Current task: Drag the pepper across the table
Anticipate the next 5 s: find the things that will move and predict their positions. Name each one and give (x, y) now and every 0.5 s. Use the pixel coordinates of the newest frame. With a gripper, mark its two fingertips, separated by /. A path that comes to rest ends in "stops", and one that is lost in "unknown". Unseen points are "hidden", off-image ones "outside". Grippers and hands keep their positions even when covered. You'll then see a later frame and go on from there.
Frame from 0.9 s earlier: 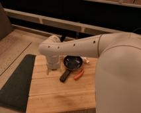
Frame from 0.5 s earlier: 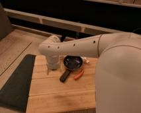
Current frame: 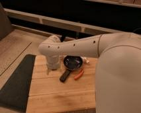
robot's right gripper: (49, 74)/(63, 73) (49, 74)/(63, 73) (49, 74)/(63, 73) (49, 73)/(62, 71) (61, 65)/(74, 66) (66, 68)/(79, 70) (66, 69)/(79, 71) (66, 69)/(79, 71) (69, 69)/(82, 72) (74, 69)/(86, 74) (78, 67)/(89, 73)

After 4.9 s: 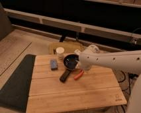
red chili pepper: (79, 75) (79, 75) (79, 75) (79, 75) (79, 75) (79, 75) (79, 76) (80, 77) (87, 78) (94, 78) (98, 78)
robot's right gripper: (77, 68)/(88, 73) (77, 67)/(87, 73) (73, 71)/(83, 77) (77, 74)/(88, 78) (74, 73)/(85, 77) (75, 74)/(85, 79) (76, 75)/(83, 78) (81, 76)/(82, 76) (88, 78)/(89, 78) (97, 77)/(98, 77) (98, 77)/(99, 77)

